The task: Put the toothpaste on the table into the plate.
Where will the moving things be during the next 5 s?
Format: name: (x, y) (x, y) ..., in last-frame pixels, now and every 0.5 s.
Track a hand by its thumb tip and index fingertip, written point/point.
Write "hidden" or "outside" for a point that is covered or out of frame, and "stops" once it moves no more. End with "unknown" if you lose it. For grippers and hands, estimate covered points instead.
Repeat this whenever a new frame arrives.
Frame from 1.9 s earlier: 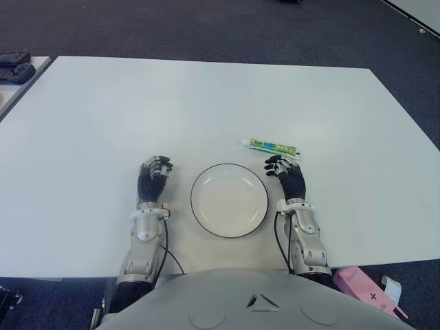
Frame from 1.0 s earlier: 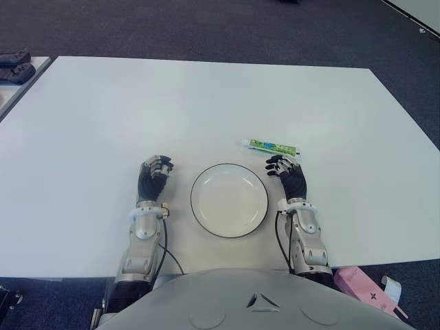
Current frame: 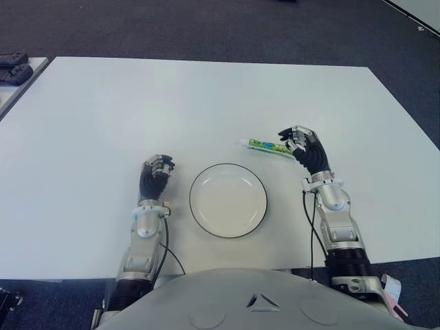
green toothpaste tube: (272, 148) (272, 148) (272, 148) (272, 148) (270, 148) (270, 149) (271, 153) (273, 153) (275, 155) stops
left robot hand: (167, 166)/(174, 164) (168, 166)/(176, 164) (170, 167)/(177, 165) (170, 168)/(177, 166) (169, 169)/(177, 167) (168, 172)/(175, 170) (166, 174)/(173, 172) (164, 175)/(171, 173) (161, 176)/(168, 174) (159, 176)/(166, 174) (157, 176)/(165, 174)
right robot hand: (287, 141)/(278, 134) (274, 134)/(271, 115) (262, 137)/(257, 117) (259, 148)/(248, 128) (256, 155)/(246, 139) (253, 153)/(244, 139) (254, 151)/(246, 137) (256, 148)/(251, 134) (258, 147)/(254, 134) (259, 147)/(255, 134) (260, 147)/(257, 132)

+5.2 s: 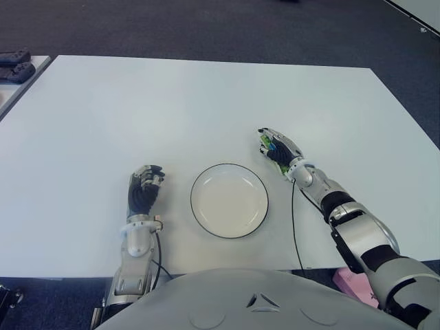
green toothpaste tube: (276, 155) (292, 155) (294, 158) stops
right robot hand: (261, 146)/(258, 131) (269, 146)/(265, 144) (273, 138)/(264, 135) (278, 132)/(268, 125) (282, 128)/(274, 114) (287, 123)/(279, 103) (290, 122)/(281, 102) (289, 132)/(279, 113) (289, 150)/(276, 129) (293, 164)/(275, 143) (290, 172)/(274, 155)

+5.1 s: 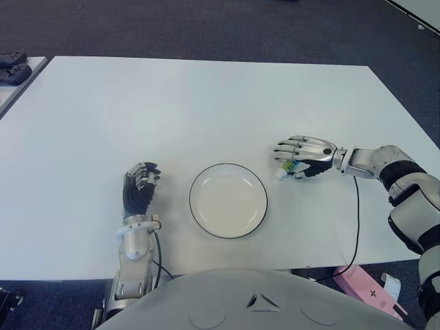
green toothpaste tube: (294, 159) (292, 159) (292, 159) (293, 160) (294, 159) (296, 155) (295, 153) (294, 153) (294, 151) (294, 148) (294, 146)
left robot hand: (152, 174)/(160, 172) (151, 176)/(159, 173) (150, 177)/(159, 175) (150, 178)/(158, 176) (148, 179)/(157, 177) (146, 180)/(155, 179) (144, 181)/(153, 179) (143, 181)/(152, 180) (144, 181)/(153, 179) (145, 178)/(154, 177) (145, 177)/(154, 175)
right robot hand: (289, 174)/(274, 157) (293, 175)/(277, 160) (298, 177)/(281, 162) (301, 178)/(283, 163) (298, 174)/(282, 159) (295, 167)/(282, 151) (289, 162)/(279, 145) (287, 161)/(275, 145) (285, 158)/(275, 149) (284, 154)/(277, 146) (284, 152)/(277, 145)

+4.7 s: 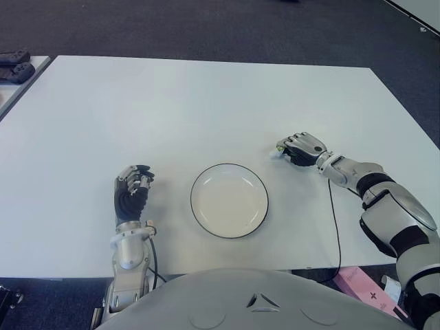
green toothpaste tube: (294, 146) (295, 145) (291, 125) (289, 110) (279, 112) (252, 142) (239, 170) (232, 188) (232, 194) (233, 202) (237, 216)
right robot hand: (284, 153)/(277, 145) (283, 151)/(278, 144) (280, 132)/(273, 122) (277, 116)/(268, 104) (269, 120)/(254, 108) (247, 157)/(228, 148) (236, 183)/(218, 178) (231, 203)/(214, 199) (229, 205)/(208, 197) (231, 211)/(204, 196) (247, 230)/(205, 197)

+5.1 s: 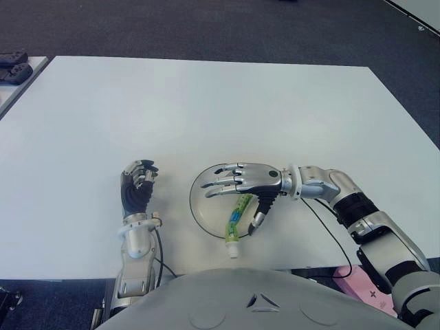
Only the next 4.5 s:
left robot hand: (149, 171)/(158, 170) (149, 171)/(158, 169) (150, 170)/(159, 169) (149, 169)/(158, 168) (149, 169)/(157, 167) (148, 169)/(157, 167) (150, 167)/(159, 166) (156, 167)/(165, 166) (163, 168)/(171, 166) (164, 170)/(172, 169)
right robot hand: (250, 233)/(206, 197) (254, 230)/(208, 194) (244, 210)/(211, 162) (239, 188)/(227, 138) (244, 171)/(247, 132) (254, 157)/(263, 136) (281, 149)/(276, 143) (286, 154)/(277, 150) (289, 159)/(279, 155) (291, 162)/(281, 159)

